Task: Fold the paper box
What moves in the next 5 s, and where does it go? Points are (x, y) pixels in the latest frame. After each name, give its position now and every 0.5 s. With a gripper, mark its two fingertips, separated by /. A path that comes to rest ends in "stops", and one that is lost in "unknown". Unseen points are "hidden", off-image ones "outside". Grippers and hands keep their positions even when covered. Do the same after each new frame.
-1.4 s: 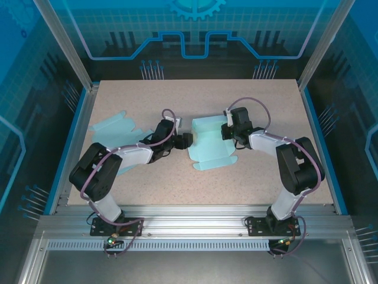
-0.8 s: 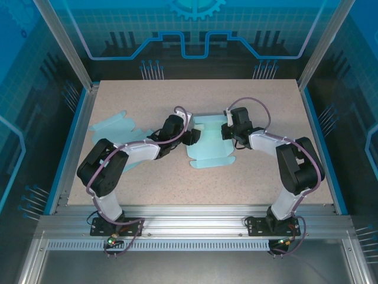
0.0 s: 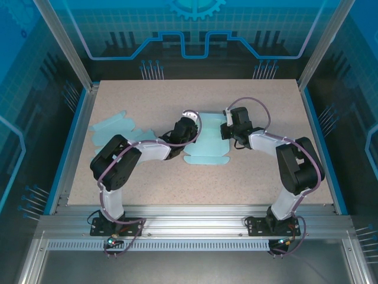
light teal paper box: (207, 138) (204, 139) (200, 140) (196, 140) (194, 140) (195, 142) (200, 145) (206, 148) stops
robot's left gripper: (189, 124)/(192, 125) (186, 122)/(187, 122) (182, 127)/(183, 127) (177, 124)/(179, 124) (172, 125)/(174, 124) (169, 127)/(176, 125) (167, 122)/(183, 119) (160, 132)/(175, 130) (165, 139)/(179, 139) (179, 138)/(188, 138) (186, 133)/(194, 135)
robot's right gripper: (223, 128)/(225, 128) (220, 125)/(221, 125) (217, 121)/(218, 121) (214, 125)/(215, 125) (210, 124)/(212, 124) (211, 128)/(212, 128) (223, 133)/(224, 133) (223, 137)/(224, 136) stops

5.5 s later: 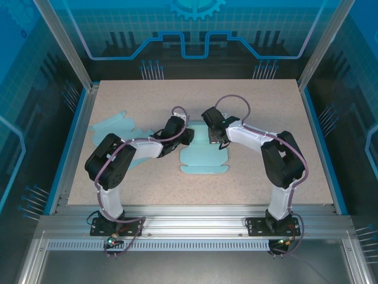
light teal paper box: (204, 147) (202, 147) (200, 147) (199, 146) (197, 144) (192, 141) (192, 143) (198, 145) (203, 146) (204, 141) (202, 142)
robot's left gripper: (183, 131)/(190, 132) (182, 131)/(188, 132) (179, 135)/(187, 136) (180, 140)/(184, 140) (178, 137)/(181, 137) (175, 133)/(177, 134) (168, 135)/(177, 136) (172, 127)/(188, 126) (156, 124)/(172, 120) stops
robot's right gripper: (220, 137)/(221, 136) (218, 137)/(219, 137) (216, 137)/(217, 137) (215, 136)/(216, 136) (213, 135)/(214, 135) (210, 135)/(211, 135) (209, 134)/(210, 134) (212, 135)/(213, 134) (213, 140)/(216, 139) stops

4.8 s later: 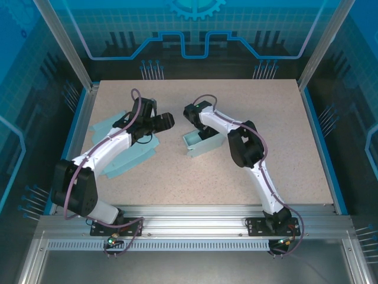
light teal paper box: (204, 141) (199, 145) (196, 147) (196, 147) (196, 147) (201, 148) (221, 148) (225, 147) (227, 146) (227, 146) (225, 142)
robot's left gripper: (155, 126)/(170, 121) (151, 128)/(168, 123) (149, 129)/(167, 124) (150, 135)/(165, 132) (155, 142)/(168, 142) (162, 148)/(174, 149) (185, 160)/(196, 162) (197, 164)/(207, 167) (198, 136)/(208, 143) (200, 138)/(209, 145) (200, 141)/(206, 146)
robot's right gripper: (217, 140)/(218, 139) (211, 140)/(212, 139) (202, 140)/(210, 126) (194, 122)/(211, 106) (226, 134)/(250, 128) (244, 151)/(266, 157) (252, 151)/(273, 160) (260, 152)/(280, 164) (261, 156)/(280, 168) stops

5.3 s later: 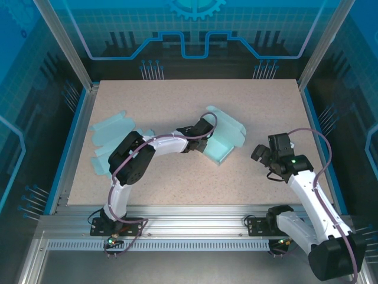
light teal paper box: (221, 137) (210, 134) (206, 133) (206, 133) (206, 133) (206, 133) (203, 131) (205, 134) (207, 133) (207, 131) (207, 130)
robot's left gripper: (195, 139)/(199, 141) (184, 144)/(190, 144) (184, 145)/(195, 144) (173, 119)/(188, 120) (178, 122)/(189, 125) (182, 120)/(190, 122) (185, 122)/(190, 123) (190, 127)/(193, 127) (191, 127)/(194, 127) (192, 120)/(196, 120) (192, 125)/(196, 124)
robot's right gripper: (258, 154)/(278, 166) (248, 153)/(268, 163) (235, 143)/(255, 147) (230, 133)/(246, 133) (226, 128)/(237, 127) (222, 128)/(231, 127) (221, 127)/(226, 127) (222, 131)/(223, 131) (223, 130)/(224, 130) (223, 122)/(223, 122) (222, 124)/(222, 124)

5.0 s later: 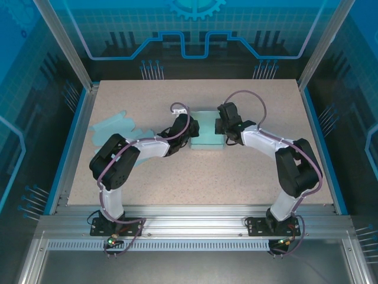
light teal paper box: (207, 130) (207, 134) (205, 140) (202, 145) (200, 149) (200, 150) (199, 150) (199, 152) stops
robot's left gripper: (192, 125)/(196, 124) (191, 130)/(196, 129) (187, 140)/(198, 139) (178, 140)/(193, 140) (166, 134)/(184, 134) (162, 125)/(183, 125) (166, 130)/(186, 131) (170, 137)/(190, 138) (167, 150)/(184, 150) (170, 150)/(185, 149) (172, 146)/(184, 143)
robot's right gripper: (222, 124)/(222, 124) (222, 130)/(222, 130) (220, 135)/(220, 135) (218, 138)/(219, 138) (214, 148)/(223, 147) (212, 148)/(233, 142) (214, 125)/(236, 122) (208, 138)/(228, 135) (211, 152)/(230, 150) (211, 151)/(229, 150) (204, 157)/(220, 147)

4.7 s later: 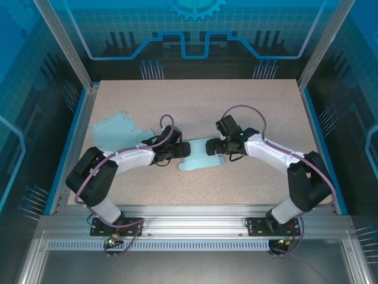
light teal paper box: (200, 154) (200, 154) (205, 151) (207, 150) (207, 147) (208, 145) (207, 146) (206, 145) (207, 143) (209, 142) (213, 137)
robot's left gripper: (171, 150)/(186, 149) (178, 143)/(188, 141) (192, 135)/(200, 131) (183, 130)/(192, 126) (172, 132)/(183, 128) (164, 131)/(176, 127) (157, 129)/(170, 126) (148, 128)/(164, 124) stops
robot's right gripper: (210, 149)/(229, 148) (206, 160)/(222, 148) (209, 168)/(221, 153) (205, 166)/(215, 151) (204, 161)/(209, 153) (206, 153)/(208, 151) (200, 156)/(205, 148) (199, 161)/(205, 150) (199, 162)/(206, 148) (200, 157)/(207, 145) (207, 148)/(209, 144)

